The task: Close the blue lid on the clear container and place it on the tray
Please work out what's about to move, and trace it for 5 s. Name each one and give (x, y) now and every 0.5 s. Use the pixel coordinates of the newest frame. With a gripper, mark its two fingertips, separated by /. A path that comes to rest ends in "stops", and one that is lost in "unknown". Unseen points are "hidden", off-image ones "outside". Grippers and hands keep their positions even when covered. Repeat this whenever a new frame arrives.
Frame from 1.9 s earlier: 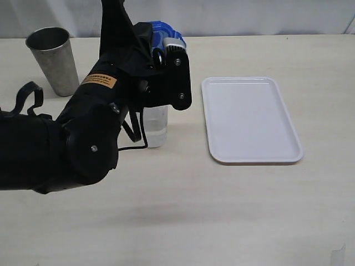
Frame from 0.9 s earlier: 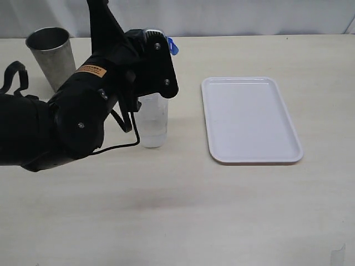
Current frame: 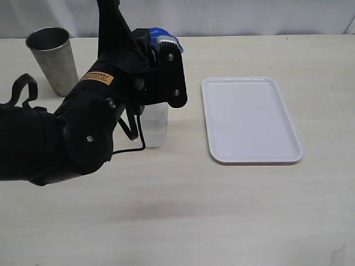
blue lid: (155, 44) (164, 51) (160, 57) (156, 62) (152, 64) (150, 65) (154, 67) (150, 68) (152, 70) (157, 73) (158, 73)
left gripper: (146, 52)/(146, 57) (155, 59)/(155, 64) (152, 66)/(152, 70) (149, 72)/(149, 76) (148, 78)/(148, 82) (148, 83)/(148, 87) (153, 85)/(153, 89) (151, 87)/(151, 91) (153, 90)/(153, 94) (157, 91)/(157, 95) (156, 90)/(156, 94)

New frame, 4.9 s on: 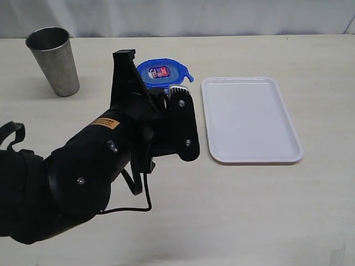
blue lid: (160, 74) (152, 70) (153, 71) (145, 75) stops
left gripper: (158, 91)/(158, 95) (150, 87)/(150, 90) (150, 87)/(150, 91) (143, 94)/(143, 98) (145, 95)/(145, 99) (143, 90)/(144, 106) (126, 80)/(130, 106) (99, 69)/(105, 98) (76, 54)/(88, 89) (70, 30)/(93, 76) (70, 38)/(78, 56)

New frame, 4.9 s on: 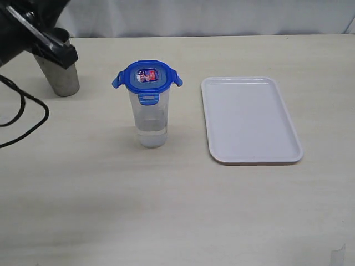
left gripper: (66, 35)/(75, 54) (86, 52)/(90, 65) (105, 70)/(106, 77) (105, 70)/(106, 77) (110, 66)/(112, 73) (114, 62)/(116, 70) (113, 62)/(115, 69) (112, 64)/(114, 72) (111, 67)/(112, 74) (105, 78)/(106, 85) (102, 88)/(106, 98)
right gripper: outside outside outside outside outside (224, 38)/(222, 49) (194, 21)/(195, 29) (178, 28)/(182, 33) (140, 63)/(145, 67) (141, 69)/(146, 73) (141, 74)/(146, 78)

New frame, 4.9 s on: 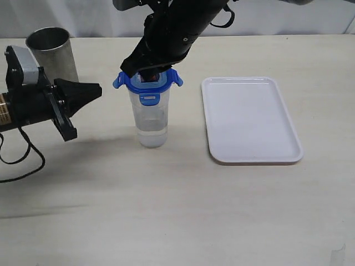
left gripper: (100, 86)/(101, 93) (112, 92)/(125, 116) (127, 96)/(146, 129) (144, 97)/(164, 128) (153, 98)/(171, 124) (156, 99)/(171, 120) stops
right gripper: (141, 74)/(146, 78) (141, 74)/(146, 78) (141, 74)/(146, 78) (141, 74)/(146, 78) (141, 74)/(146, 78) (141, 74)/(146, 78) (140, 75)/(145, 79) (139, 80)/(143, 84) (145, 98)/(150, 101) (151, 115)/(157, 118) (153, 125)/(160, 128)

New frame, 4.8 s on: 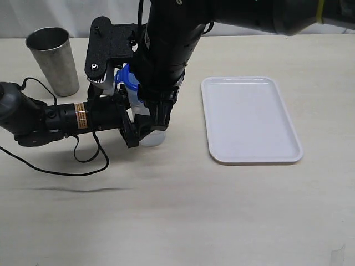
blue lid: (145, 75) (145, 75) (145, 75) (145, 75) (145, 75) (145, 75) (145, 74) (143, 70) (143, 67) (144, 70) (146, 72)
left gripper: (155, 99)/(169, 119) (155, 99)/(169, 119) (155, 99)/(169, 119) (155, 99)/(169, 119) (155, 99)/(169, 119) (155, 99)/(169, 119) (155, 98)/(169, 118) (154, 94)/(167, 114) (153, 91)/(166, 111) (154, 96)/(167, 116) (155, 99)/(168, 119)
right gripper: (155, 125)/(161, 129) (149, 124)/(157, 126) (144, 122)/(153, 124) (139, 120)/(149, 122) (145, 123)/(154, 124) (145, 122)/(154, 123) (153, 124)/(161, 125) (155, 124)/(163, 125) (153, 125)/(162, 125) (142, 114)/(150, 116) (146, 78)/(153, 81)

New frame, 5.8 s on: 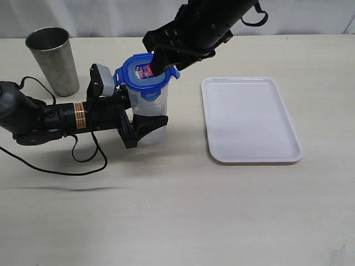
blue lid: (145, 73) (141, 75) (136, 74) (134, 74) (141, 81) (148, 90) (151, 110) (152, 116) (150, 119) (149, 123) (149, 126)
clear plastic container: (149, 109) (147, 109) (144, 109) (143, 108) (146, 110) (149, 113) (151, 117) (151, 118) (150, 119) stops
left gripper: (155, 99)/(168, 119) (154, 99)/(167, 119) (152, 97)/(165, 117) (150, 96)/(164, 117) (155, 97)/(166, 122) (160, 97)/(168, 128) (163, 96)/(168, 135) (164, 97)/(168, 138) (164, 98)/(166, 140) (164, 99)/(164, 141) (164, 100)/(164, 142)
right gripper: (152, 71)/(156, 75) (149, 77)/(154, 81) (148, 73)/(151, 77) (145, 73)/(149, 77) (145, 76)/(150, 80) (145, 83)/(151, 87) (148, 108)/(157, 110) (153, 118)/(162, 120) (152, 123)/(161, 124) (150, 124)/(159, 126) (150, 126)/(159, 128)

